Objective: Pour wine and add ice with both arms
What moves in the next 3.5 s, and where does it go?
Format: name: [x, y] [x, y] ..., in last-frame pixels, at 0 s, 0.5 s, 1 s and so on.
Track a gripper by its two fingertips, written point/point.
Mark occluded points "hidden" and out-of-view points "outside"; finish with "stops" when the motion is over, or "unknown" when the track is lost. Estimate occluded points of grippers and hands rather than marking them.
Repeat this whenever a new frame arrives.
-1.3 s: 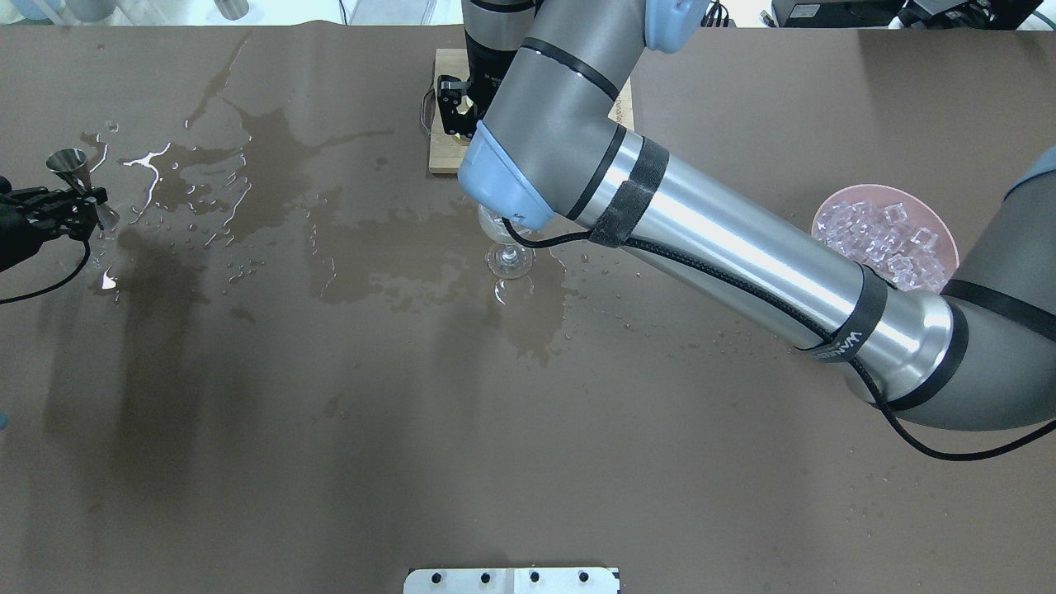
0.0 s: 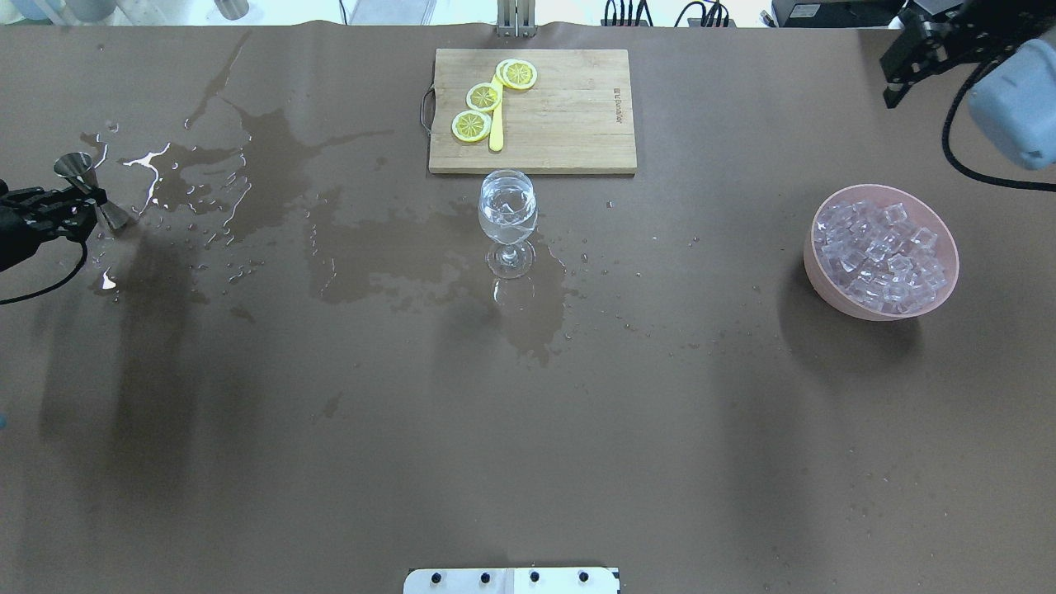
robot's left gripper: [89, 189]/[106, 195] [87, 188]/[108, 195] [80, 187]/[114, 199] [55, 179]/[108, 198] [2, 148]/[55, 162] outside outside outside
robot's right gripper: [896, 106]/[976, 100] [1032, 153]/outside outside outside outside stops

